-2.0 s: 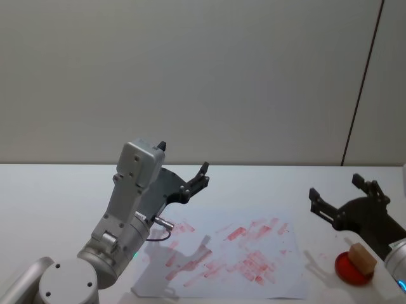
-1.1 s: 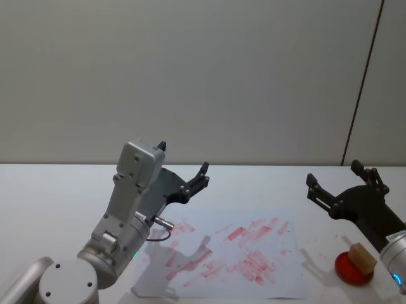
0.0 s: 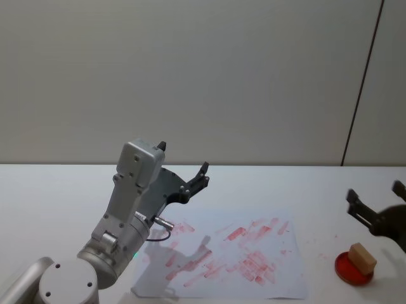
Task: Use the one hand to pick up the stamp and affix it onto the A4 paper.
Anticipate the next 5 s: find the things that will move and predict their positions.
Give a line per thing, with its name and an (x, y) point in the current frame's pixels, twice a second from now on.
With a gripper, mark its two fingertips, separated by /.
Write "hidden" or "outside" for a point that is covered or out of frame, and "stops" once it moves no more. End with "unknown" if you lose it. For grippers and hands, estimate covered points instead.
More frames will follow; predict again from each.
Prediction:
wooden block stamp: (362, 258) (362, 258) (362, 258) (362, 258) (362, 258) (362, 258) (362, 258) (361, 259) (357, 255) (339, 230) (294, 205)
robot's right gripper: (352, 194)/(395, 186) (369, 221)/outside (364, 236)/(405, 228) (354, 249)/(393, 240) (344, 250)/(382, 240) (339, 257)/(376, 245) (338, 260)/(373, 247) (344, 257)/(365, 250) (351, 255)/(359, 252) (334, 226)/(342, 222) (279, 197)/(287, 193)

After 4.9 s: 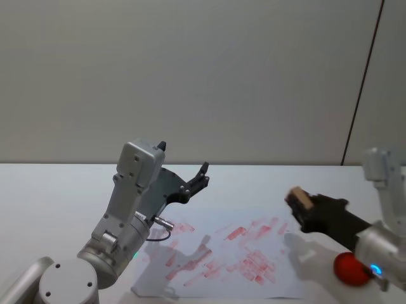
wooden block stamp: (300, 202) (270, 218) (240, 235) (234, 227) (243, 204) (253, 181) (281, 182) (321, 198) (347, 221) (357, 239) (361, 250)
robot's right gripper: (292, 198)/(299, 195) (242, 208)/(249, 204) (223, 233)/(229, 228) (222, 241)/(228, 236) (219, 224)/(226, 219) (229, 178)/(236, 175) (291, 175)/(299, 172) (322, 193)/(331, 191) (338, 219)/(347, 217) (350, 238)/(358, 235) (353, 248)/(362, 245)

